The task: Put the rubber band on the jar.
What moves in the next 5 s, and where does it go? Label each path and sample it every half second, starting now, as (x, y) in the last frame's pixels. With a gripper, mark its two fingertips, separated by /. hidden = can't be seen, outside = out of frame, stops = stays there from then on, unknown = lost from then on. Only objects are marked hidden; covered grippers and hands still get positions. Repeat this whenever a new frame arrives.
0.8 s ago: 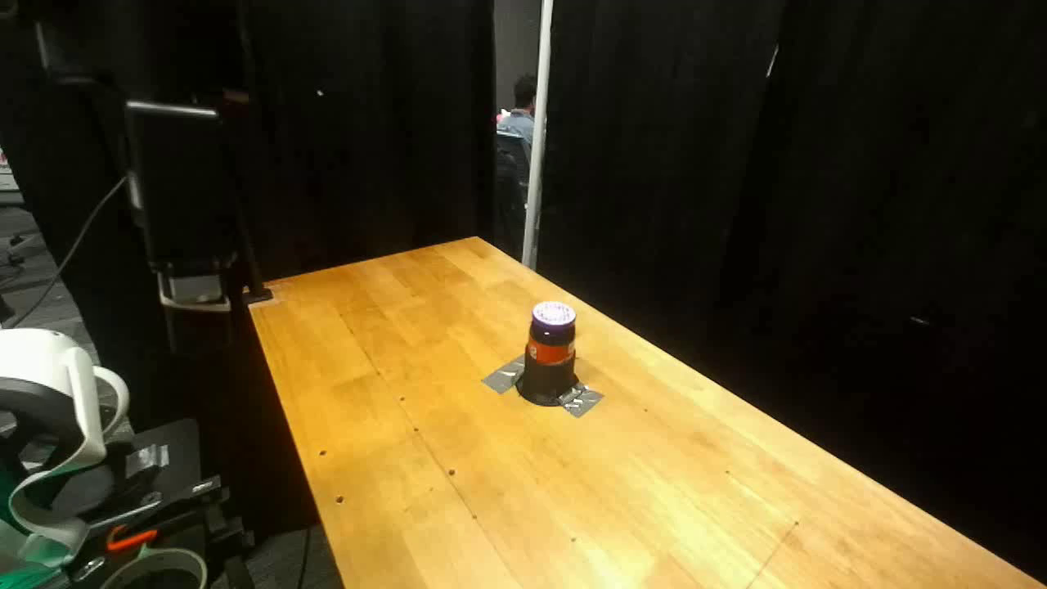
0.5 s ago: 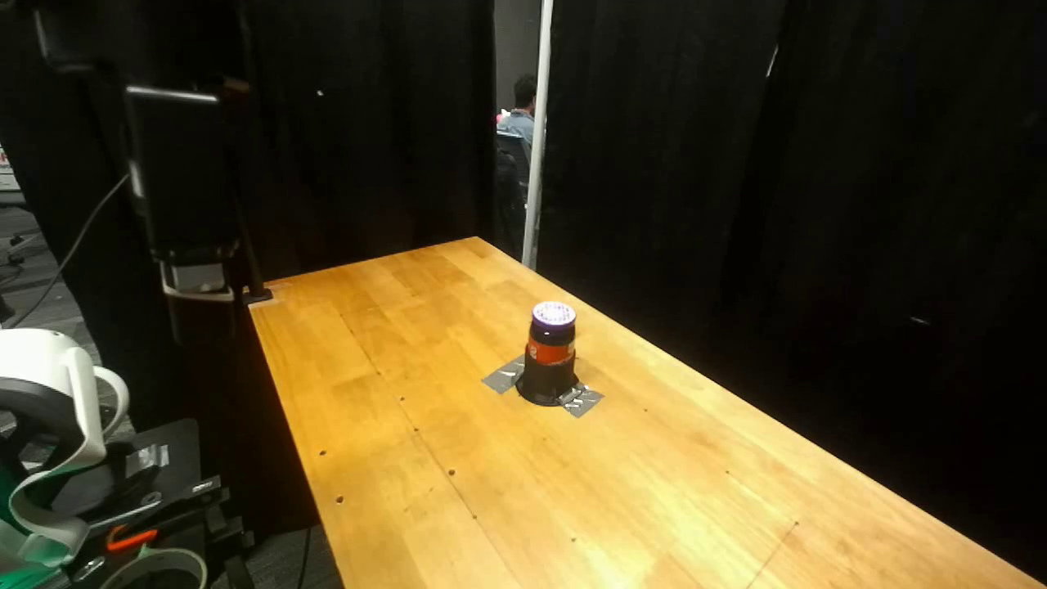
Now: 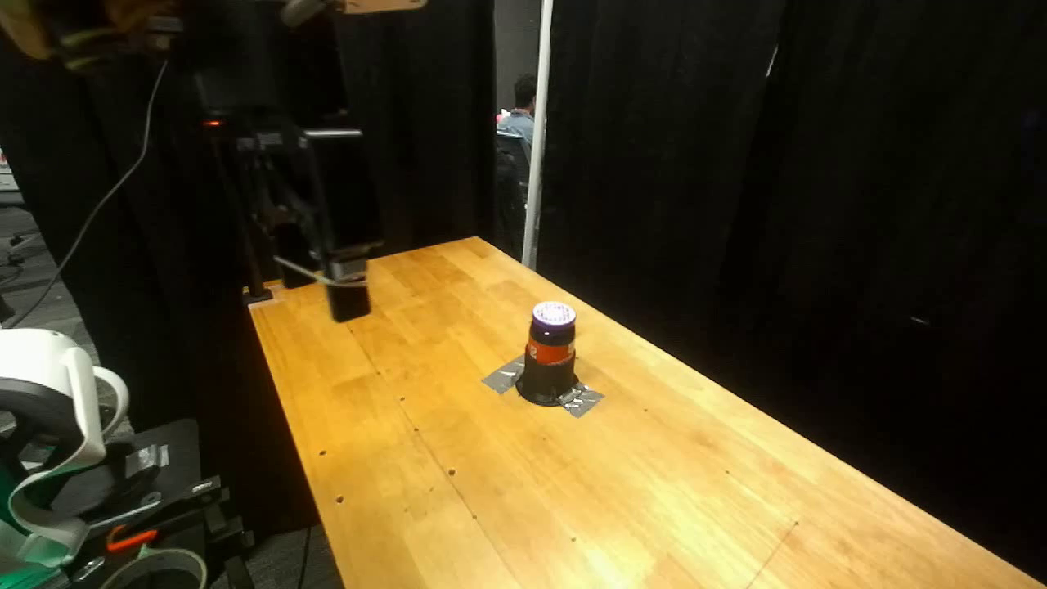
rubber band: (319, 270) (443, 244) (528, 247) (573, 282) (581, 296) (581, 304) (580, 311) (578, 308) (575, 302) (571, 298) (563, 309)
gripper: (348, 318)/(299, 289) (479, 278)/(427, 250) (549, 277)/(503, 250) (595, 307)/(552, 281) (609, 327)/(566, 302) (607, 328)/(562, 304) (597, 343)/(553, 317) (593, 341)/(549, 316) (596, 328)/(552, 305) (592, 326)/(548, 305) (582, 338)/(538, 316)

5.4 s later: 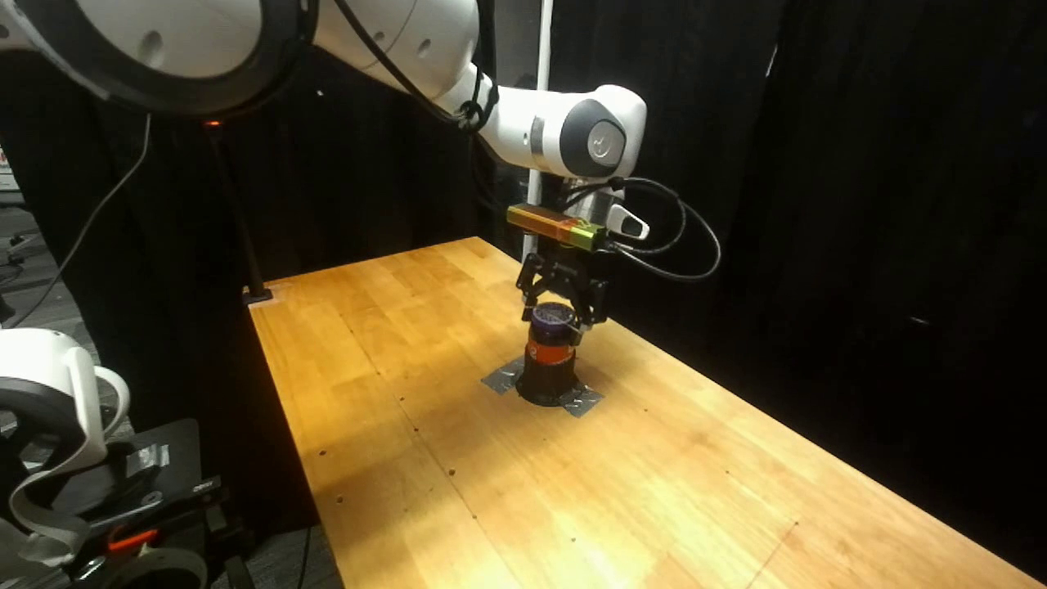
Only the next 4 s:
rubber band: (553, 319) (544, 323) (539, 336) (534, 341) (531, 343) (531, 342) (541, 342) stops
gripper: (573, 345)/(528, 322) (563, 352)/(518, 328) (544, 367)/(518, 352) (519, 369)/(511, 365) (514, 358)/(505, 353) (501, 346)/(492, 343) (540, 331)/(528, 329) (543, 349)/(533, 346) (513, 368)/(504, 364)

